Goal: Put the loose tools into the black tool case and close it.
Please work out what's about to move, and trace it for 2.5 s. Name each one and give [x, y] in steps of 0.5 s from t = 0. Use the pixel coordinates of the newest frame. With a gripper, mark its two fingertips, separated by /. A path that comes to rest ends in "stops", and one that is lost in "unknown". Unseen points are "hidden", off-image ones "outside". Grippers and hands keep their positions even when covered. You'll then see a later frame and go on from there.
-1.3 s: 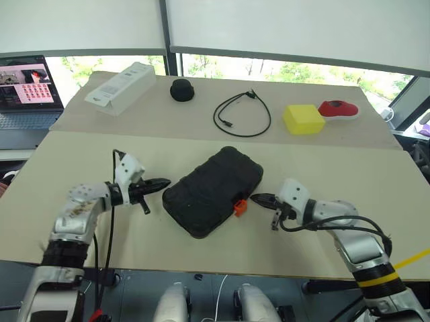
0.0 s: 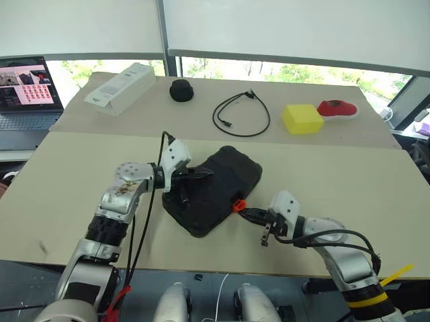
left gripper: [213, 171]/[213, 173] [215, 174]/[215, 176] [217, 178]/[217, 180] [213, 179]/[214, 184] [173, 184]/[182, 198] [117, 193]/[136, 215]
right gripper: [238, 211]/[238, 213] [238, 209]/[238, 211] [237, 208]/[237, 210] [235, 204]/[235, 208] [258, 197]/[253, 211] [290, 191]/[282, 218]

